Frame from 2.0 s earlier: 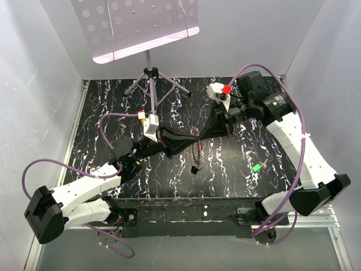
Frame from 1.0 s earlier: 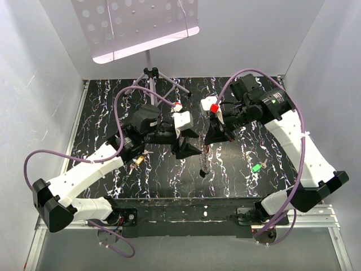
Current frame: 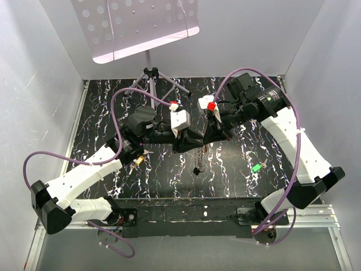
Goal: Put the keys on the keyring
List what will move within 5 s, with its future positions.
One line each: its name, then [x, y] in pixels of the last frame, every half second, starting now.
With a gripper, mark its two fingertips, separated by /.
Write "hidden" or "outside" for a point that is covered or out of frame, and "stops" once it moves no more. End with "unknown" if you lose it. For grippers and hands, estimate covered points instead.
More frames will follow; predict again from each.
robot's left gripper: [203, 139]/[203, 144] [203, 140]/[203, 143] [202, 141]/[203, 144] [202, 143]/[202, 143] [202, 145]/[202, 145] [201, 143]/[201, 143] [201, 142]/[201, 142] [199, 137]/[201, 146] [192, 133]/[197, 155] [197, 138]/[200, 152] [201, 142]/[202, 148]

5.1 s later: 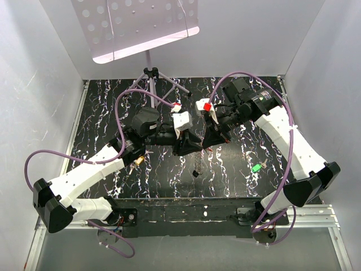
key with red tag: [209, 149] [206, 151] [203, 152] [202, 149] stops
robot's left gripper: [201, 142]/[202, 148] [201, 146]/[201, 146] [198, 148]/[198, 148] [198, 143]/[198, 143] stops
robot's right gripper: [202, 147]/[202, 147] [202, 147]/[202, 147] [204, 146]/[202, 141] [209, 147]/[207, 141] [207, 144]/[204, 139] [205, 143]/[204, 141] [204, 142]/[204, 142] [203, 143]/[203, 143] [205, 144]/[203, 139] [203, 143]/[201, 138] [201, 142]/[201, 142]

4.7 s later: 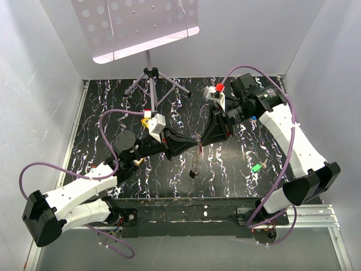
robot's left gripper: [197, 141]/[197, 141] [197, 141]/[197, 141] [194, 142]/[194, 142] [195, 140]/[195, 140] [195, 141]/[195, 141] [195, 141]/[195, 141] [195, 140]/[195, 140] [194, 139]/[194, 139] [194, 138]/[194, 138] [191, 137]/[195, 145] [184, 132]/[192, 151]

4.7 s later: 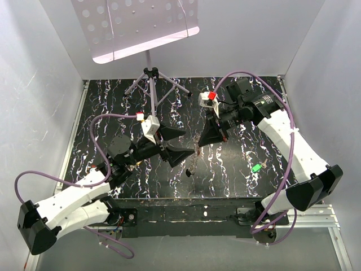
robot's left gripper: [185, 132]/[193, 149] [189, 137]/[195, 157] [195, 143]/[198, 154] [196, 147]/[197, 150] [197, 150]/[197, 150] [196, 149]/[196, 149] [194, 149]/[194, 149] [191, 144]/[191, 144] [189, 140]/[189, 140] stops
robot's right gripper: [198, 145]/[198, 145] [200, 148]/[200, 148] [198, 150]/[198, 150] [197, 150]/[197, 150] [198, 151]/[198, 151] [199, 150]/[197, 145] [207, 155]/[204, 149] [201, 149]/[198, 143] [198, 148]/[196, 143] [197, 146]/[195, 142] [195, 142]/[195, 142]

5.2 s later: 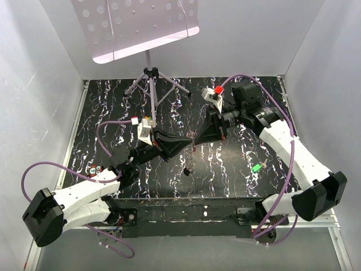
large wire keyring with black clasp: [190, 154] [188, 154] [188, 153] [188, 154] [187, 154] [187, 155] [188, 155] [189, 155] [189, 156] [193, 160] [199, 161]
key with red tag: [195, 148] [193, 151] [193, 150] [194, 148] [194, 149] [194, 150] [193, 150] [193, 151] [193, 153] [199, 156] [204, 159]
robot's left gripper: [191, 139]/[191, 139] [191, 139]/[191, 139] [191, 139]/[191, 139] [191, 139]/[191, 139] [191, 139]/[191, 139] [191, 140]/[191, 140] [191, 140]/[191, 140] [191, 140]/[191, 140] [187, 136]/[191, 147] [181, 129]/[188, 151] [193, 143]/[195, 155]
robot's right gripper: [194, 142]/[194, 142] [195, 146]/[193, 143] [196, 144]/[194, 139] [194, 143]/[193, 140] [193, 141]/[193, 141] [193, 142]/[193, 140] [193, 143]/[192, 141] [192, 143]/[192, 143] [193, 145]/[193, 145] [199, 150]/[199, 150] [203, 155]/[203, 155]

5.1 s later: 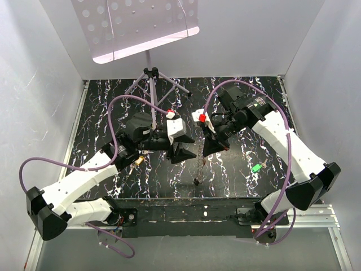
large wire keyring with black clasp: [200, 161] [200, 163] [200, 164] [201, 164] [195, 161] [195, 146] [191, 147] [192, 153] [194, 155] [198, 152] [204, 156]
key with red tag: [204, 160] [204, 160] [204, 160] [203, 161] [197, 154] [194, 136] [191, 136] [195, 141] [197, 145] [196, 144] [202, 151]
robot's left gripper: [194, 143]/[196, 154] [199, 146]/[200, 153] [200, 149]/[201, 153] [202, 154]/[202, 154] [194, 150]/[194, 150] [186, 131]/[186, 131] [185, 131]/[185, 131] [189, 135]/[189, 135] [192, 138]/[192, 138] [190, 140]/[190, 140] [195, 142]/[195, 142]
robot's right gripper: [203, 155]/[203, 155] [202, 156]/[202, 156] [202, 156]/[202, 156] [203, 156]/[203, 156] [207, 148]/[206, 141] [206, 140]/[203, 134] [203, 132]/[200, 128] [198, 134]/[197, 133] [196, 144]/[194, 140] [212, 150]/[210, 141] [216, 152]/[214, 144]

